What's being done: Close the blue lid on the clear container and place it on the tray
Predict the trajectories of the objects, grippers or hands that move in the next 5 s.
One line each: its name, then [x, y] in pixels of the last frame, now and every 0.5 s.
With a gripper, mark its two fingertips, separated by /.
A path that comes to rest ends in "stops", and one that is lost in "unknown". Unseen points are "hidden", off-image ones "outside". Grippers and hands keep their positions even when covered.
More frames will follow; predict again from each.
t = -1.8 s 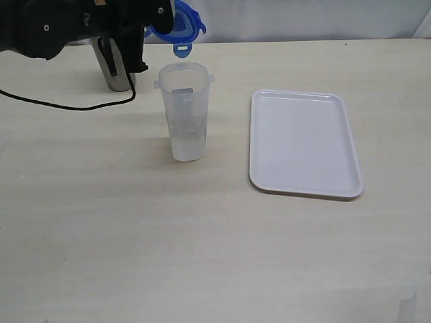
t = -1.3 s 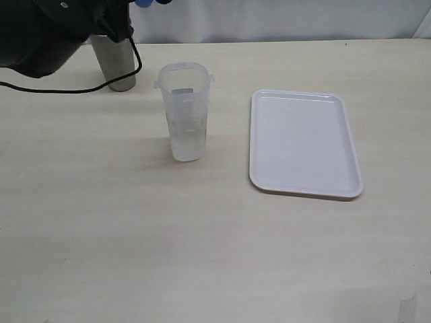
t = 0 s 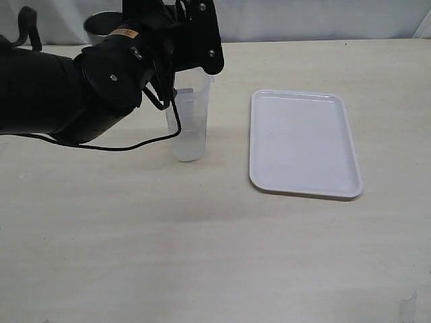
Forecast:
blue lid: [181, 34] [172, 27] [169, 39] [175, 37] [183, 41] [183, 43] [181, 44] [173, 40] [187, 47] [191, 51] [192, 56]
robot's left gripper: [175, 12]/[175, 15] [164, 5]/[165, 8] [153, 28]/[154, 30] [161, 12]/[162, 14] [165, 19]/[166, 22] [165, 25]/[165, 27] [163, 27]/[163, 29] [151, 22]/[152, 24] [171, 25]/[172, 27] [179, 33]/[179, 36] [179, 44]/[179, 46]

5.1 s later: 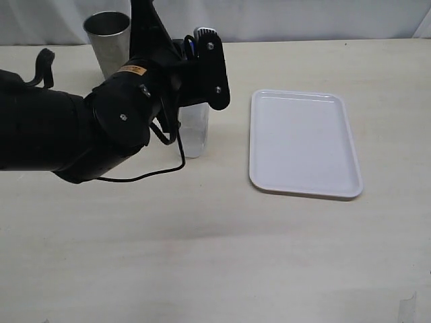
blue lid: [192, 57] [191, 60] [191, 61] [193, 60] [192, 60] [190, 62] [188, 63] [189, 65] [190, 64] [190, 65] [193, 67]
robot's left gripper: [180, 47]/[181, 49] [181, 57]/[182, 60] [180, 72]/[180, 75] [185, 79]/[186, 81] [179, 72]/[180, 74] [176, 79]/[176, 81] [179, 76]/[179, 78] [179, 76]/[179, 78] [179, 76]/[180, 78] [180, 77]/[180, 79] [181, 70]/[182, 73]

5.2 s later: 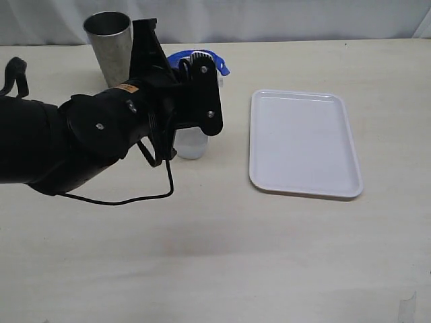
blue lid: [195, 67] [185, 61] [189, 62] [188, 63] [188, 65] [188, 64] [189, 62] [188, 63] [184, 67] [179, 66] [169, 60]
robot's left gripper: [185, 78]/[185, 80] [175, 83]/[176, 85] [179, 82]/[179, 84] [183, 84]/[184, 86] [179, 78]/[180, 80] [182, 72]/[183, 75] [180, 81]/[181, 84] [177, 80]/[177, 82] [174, 75]/[174, 77] [166, 65]/[167, 67] [155, 52]/[155, 54]

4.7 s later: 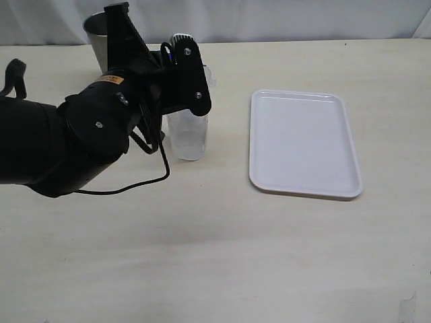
blue lid: [173, 65] [166, 57] [160, 35] [172, 33] [182, 41] [175, 48] [173, 58] [180, 66] [184, 68] stops
robot's left gripper: [161, 58]/[161, 61] [152, 49]/[153, 52] [136, 28]/[137, 31] [156, 16]/[157, 18] [148, 24]/[149, 27] [158, 36]/[159, 38] [157, 51]/[158, 53] [163, 56]/[164, 58] [171, 68]/[171, 70] [175, 84]/[175, 86] [178, 87]/[178, 89]

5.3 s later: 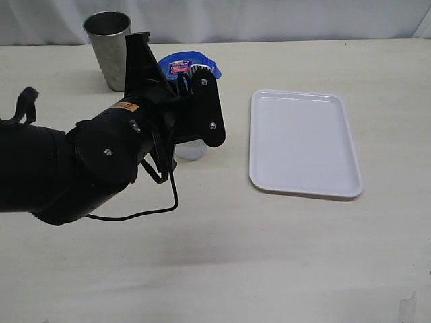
robot's left gripper: [178, 87]/[178, 89] [179, 89]/[180, 91] [174, 78]/[180, 100] [172, 70]/[181, 109] [160, 73]/[174, 115] [145, 77]/[162, 117] [101, 65]/[124, 104] [72, 45]/[76, 49] outside outside [113, 41]/[113, 41]

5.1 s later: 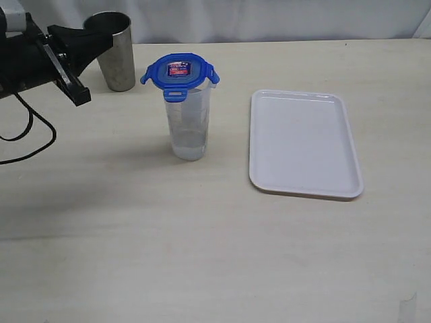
robot's left gripper: [114, 40]/[114, 40] [130, 60]/[130, 60] [145, 71]/[145, 71] [146, 63]/[146, 63] [128, 63]/[128, 63] [144, 68]/[144, 68] [152, 67]/[152, 67] [145, 63]/[145, 63] [144, 66]/[144, 66] stops
robot's right gripper: outside outside [320, 54]/[322, 53] [278, 83]/[280, 82] [279, 94]/[281, 92] [280, 95]/[282, 94] [280, 95]/[282, 94] [286, 76]/[289, 74] outside [178, 51]/[184, 47] [176, 70]/[182, 66]

